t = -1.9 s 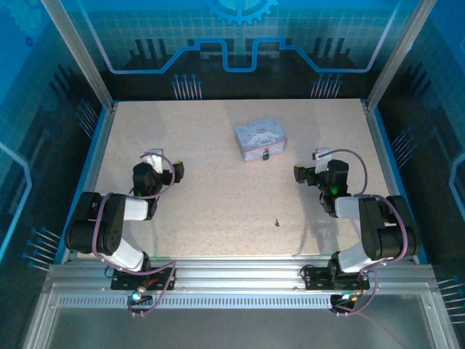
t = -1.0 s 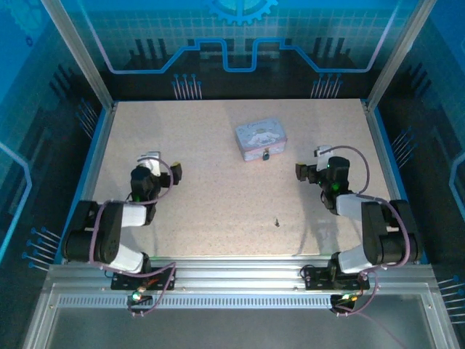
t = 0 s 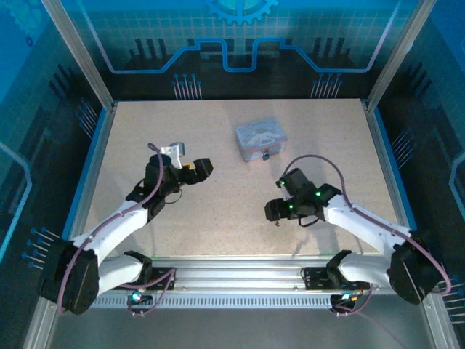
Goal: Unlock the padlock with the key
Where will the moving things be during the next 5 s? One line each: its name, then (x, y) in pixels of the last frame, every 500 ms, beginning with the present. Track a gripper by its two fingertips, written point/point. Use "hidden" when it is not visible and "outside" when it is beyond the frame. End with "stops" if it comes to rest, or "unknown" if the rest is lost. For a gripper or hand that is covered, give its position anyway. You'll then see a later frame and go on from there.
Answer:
small metal key: (277, 222) hidden hidden hidden hidden hidden hidden hidden (244, 161) stops
robot's left gripper: (191, 165)/(210, 161) (196, 168)/(215, 164) (195, 167)/(214, 163) (193, 167)/(213, 163) (201, 160)/(217, 155) (226, 158)/(236, 156) (243, 157)/(251, 157) (247, 157)/(249, 157) (247, 154)/(247, 154) (247, 150)/(247, 150) (249, 147)/(249, 147)
robot's right gripper: (270, 213)/(287, 210) (273, 226)/(281, 224) (275, 225)/(278, 224) (278, 222)/(278, 222) (268, 197)/(268, 197) (251, 173)/(251, 173) (245, 167)/(245, 167) (243, 167)/(243, 167) (247, 177)/(255, 167) (257, 168)/(262, 160) (249, 166)/(252, 160)

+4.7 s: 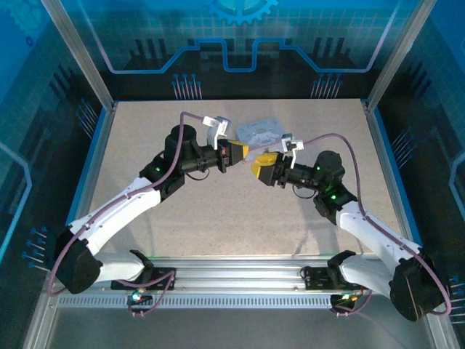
small metal key: (245, 160) (244, 159) (244, 158) (244, 157) (244, 156) (244, 156) (244, 155) (254, 159) (279, 168) (303, 177) (309, 181)
robot's left gripper: (248, 148)/(248, 148) (249, 146)/(249, 146) (249, 146)/(249, 146) (249, 146)/(249, 146) (249, 145)/(249, 146) (249, 144)/(250, 144) (250, 144)/(250, 144) (249, 142)/(251, 144) (237, 137)/(250, 142) (257, 134)/(271, 136) (275, 138)/(289, 142)
robot's right gripper: (253, 166)/(256, 159) (246, 165)/(249, 159) (243, 163)/(245, 159) (244, 160)/(245, 158) (244, 159)/(245, 157) (244, 158)/(245, 156) (244, 157)/(245, 156) (245, 156)/(245, 156) (271, 167)/(271, 167) (305, 183)/(305, 183) (310, 188)/(311, 188)

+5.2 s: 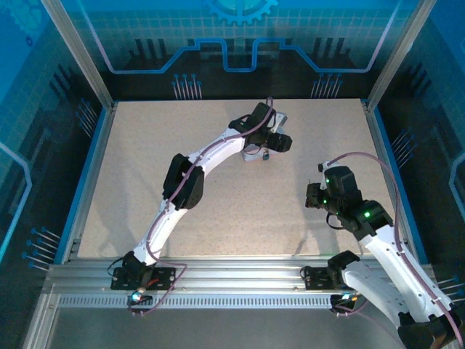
small metal key: (310, 182) (310, 182) (306, 182) (302, 181) (290, 179) (277, 176) (264, 173) stops
light blue and pink tin box: (261, 139) (262, 142) (263, 157) (264, 172) stops
small blue padlock: (266, 156) (263, 160) hidden hidden hidden hidden (247, 186) hidden hidden hidden hidden
robot's left gripper: (274, 141)/(288, 146) (273, 147)/(285, 155) (261, 164)/(273, 173) (258, 182)/(271, 190) (247, 169)/(261, 176) (226, 182)/(238, 184) (233, 185)/(244, 187) (240, 187)/(248, 190) (243, 186)/(251, 189) (248, 191)/(255, 193) (248, 189)/(254, 189)
robot's right gripper: (311, 188)/(311, 188) (311, 189)/(312, 189) (312, 187)/(312, 187) (304, 187)/(304, 187) (290, 189)/(290, 189) (266, 181)/(266, 181) (262, 178)/(262, 178) stops

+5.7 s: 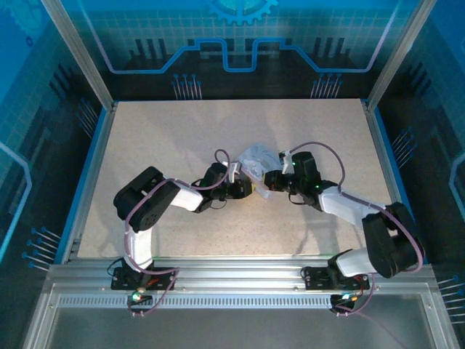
small metal key: (263, 172) (262, 182) (264, 183) (268, 189) (261, 198) (257, 195) (256, 192) (255, 190) stops
robot's right gripper: (264, 178)/(264, 178) (261, 190)/(261, 190) (267, 189)/(267, 189) (269, 189)/(269, 189) (264, 205)/(264, 205) (261, 199)/(261, 199) (258, 195)/(258, 195) (257, 194)/(258, 194) (257, 192)/(257, 192) (257, 188)/(257, 188) (257, 188)/(257, 187)

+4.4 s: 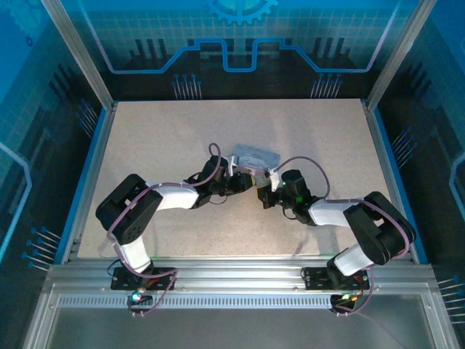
robot's right gripper: (257, 189)/(257, 189) (257, 187)/(257, 187) (259, 193)/(259, 193) (259, 196)/(259, 196) (259, 197)/(259, 197) (257, 197)/(257, 197) (256, 198)/(256, 198) (254, 196)/(254, 196) (256, 196)/(261, 198) (266, 191)/(278, 188) (260, 198)/(271, 182)

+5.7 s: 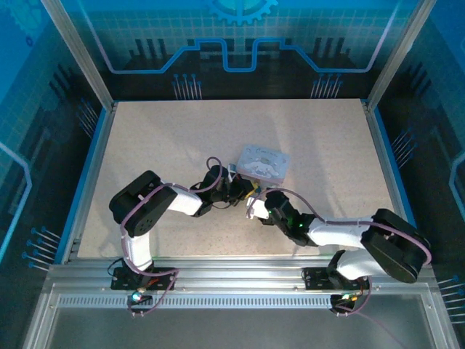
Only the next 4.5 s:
small metal key: (259, 195) hidden hidden hidden hidden hidden hidden (266, 194) (268, 196) (269, 196)
small blue padlock: (258, 189) hidden hidden hidden hidden hidden hidden (266, 187) (268, 189) (269, 190)
robot's left gripper: (255, 188)/(255, 188) (255, 188)/(255, 188) (255, 187)/(255, 187) (255, 182)/(255, 181) (254, 180)/(254, 180) (250, 188)/(253, 183) (226, 175)/(235, 165) (235, 160)/(248, 152) (237, 166)/(250, 160) (230, 172)/(242, 167)
robot's right gripper: (262, 205)/(267, 192) (258, 199)/(261, 191) (260, 193)/(261, 192) (260, 187)/(260, 187) (259, 186)/(260, 186) (260, 193)/(260, 193) (263, 196)/(263, 196) (267, 196)/(268, 196) stops

